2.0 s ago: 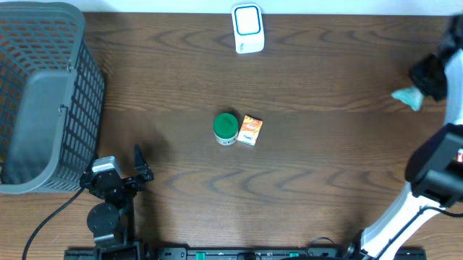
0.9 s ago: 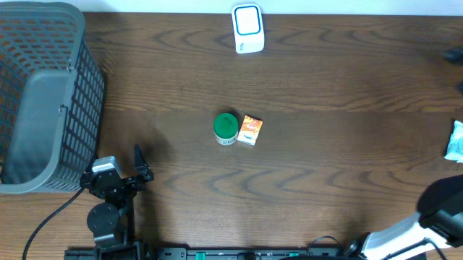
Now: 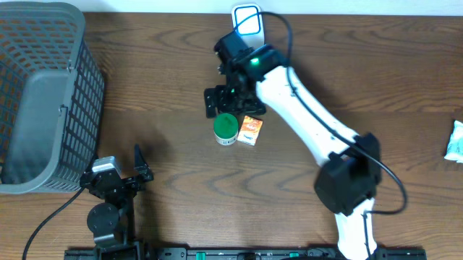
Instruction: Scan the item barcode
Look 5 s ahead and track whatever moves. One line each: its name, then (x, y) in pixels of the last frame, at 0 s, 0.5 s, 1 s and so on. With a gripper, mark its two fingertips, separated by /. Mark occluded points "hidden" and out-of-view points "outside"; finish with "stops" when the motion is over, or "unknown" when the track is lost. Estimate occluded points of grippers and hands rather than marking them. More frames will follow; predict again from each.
white jar with green lid: (226, 129) (226, 129) (225, 129) (224, 129) (225, 129) (226, 129) (228, 129) (229, 128) (230, 127) (234, 129) (251, 139)
small orange packet: (250, 130) (250, 130) (250, 130) (253, 130) (255, 130) (257, 129) (259, 129) (260, 129) (260, 129) (260, 129) hidden
robot's right gripper: (208, 114)/(242, 113) (201, 120)/(235, 118) (205, 133)/(235, 131) (209, 138)/(241, 138) (214, 137)/(236, 138) (218, 138)/(239, 135) (216, 144)/(247, 135) (218, 141)/(239, 137) (216, 138)/(247, 133) (222, 138)/(242, 136) (239, 152)/(261, 152)

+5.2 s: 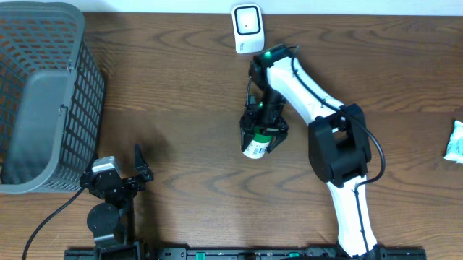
white jar with green lid: (258, 143) (258, 141) (254, 135) (263, 61) hidden hidden hidden hidden (297, 35) (411, 87) (432, 130)
robot's right gripper: (245, 150)/(266, 152) (245, 148)/(266, 150) (241, 139)/(261, 141) (253, 71)/(278, 66) (257, 2)/outside outside (234, 1)/outside (237, 22)/(257, 16) (309, 34)/(335, 28) (413, 86)/(436, 97) (419, 120)/(444, 144)

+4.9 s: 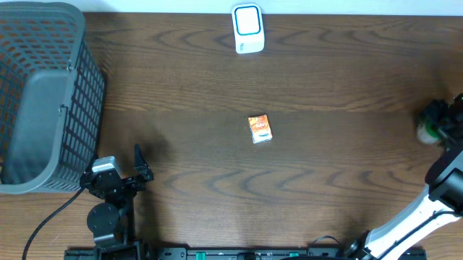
small orange packet: (260, 129) (260, 129) (260, 129) (260, 129) (260, 129) (260, 130) (263, 137) (264, 134) (265, 131) (265, 61) hidden
robot's right gripper: (422, 121)/(443, 141) (424, 83)/(452, 111) (281, 84)/(314, 96) (253, 103)/(269, 133) (252, 110)/(262, 140) (257, 122)/(265, 147) (255, 134)/(268, 148) (255, 146)/(271, 159) (254, 121)/(268, 132) (263, 24)/(280, 31) outside

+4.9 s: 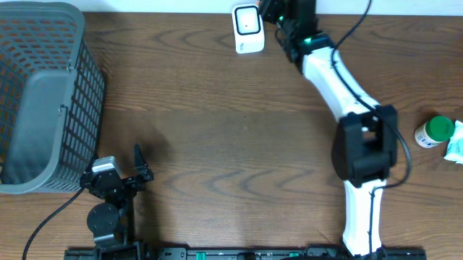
robot's right gripper: outside (241, 8)/(258, 12) (264, 43)/(282, 45) (391, 46)/(412, 57) (408, 83)/(438, 103) (436, 52)/outside (444, 108)/outside (460, 157)/outside (412, 138)/outside (363, 140)/(413, 136) (340, 141)/(381, 139)

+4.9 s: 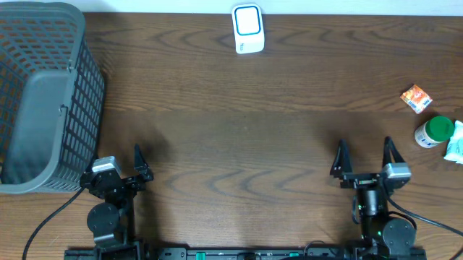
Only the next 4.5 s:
robot's left gripper: (98, 154)/(136, 145) (98, 154)/(136, 145) (98, 154)/(136, 145) (114, 150)/(151, 145) (121, 149)/(158, 146) stops
robot's right gripper: (342, 140)/(384, 137) (331, 148)/(368, 146) stops

